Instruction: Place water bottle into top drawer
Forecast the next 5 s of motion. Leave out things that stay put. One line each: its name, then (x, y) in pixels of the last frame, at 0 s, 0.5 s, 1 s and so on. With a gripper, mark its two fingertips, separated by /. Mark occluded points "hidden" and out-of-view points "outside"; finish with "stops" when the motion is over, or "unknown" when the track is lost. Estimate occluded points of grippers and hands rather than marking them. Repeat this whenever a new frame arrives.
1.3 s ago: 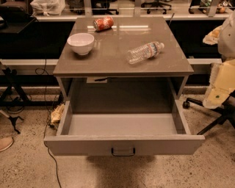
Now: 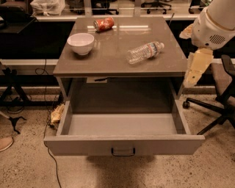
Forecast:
clear plastic water bottle: (145, 53) (145, 53) (145, 53) (145, 53) (145, 53) (144, 52) (145, 52) (146, 51) (151, 50) (157, 51) (159, 57)
robot gripper: (188, 86)/(181, 36) (180, 73)/(171, 27) (169, 66)/(158, 26) (157, 62)/(145, 26) (149, 59)/(138, 25) (144, 58)/(138, 37) (140, 59)/(137, 44) (139, 59)/(138, 46) (145, 58)/(144, 43) (151, 59)/(150, 42) (153, 65)/(151, 47)

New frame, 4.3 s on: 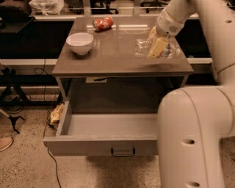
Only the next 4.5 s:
clear plastic water bottle: (156, 49) (158, 55) (160, 60) (159, 71) (155, 91) (151, 105) (146, 108) (141, 110) (138, 112) (136, 112)
robot gripper: (151, 57)/(149, 40) (152, 63)/(151, 46) (154, 69)/(152, 51) (154, 79)/(152, 61) (149, 99)/(149, 82) (145, 112)/(145, 96) (140, 114)/(140, 100) (136, 116)/(135, 103) (133, 117)/(133, 102) (132, 118)/(132, 100)

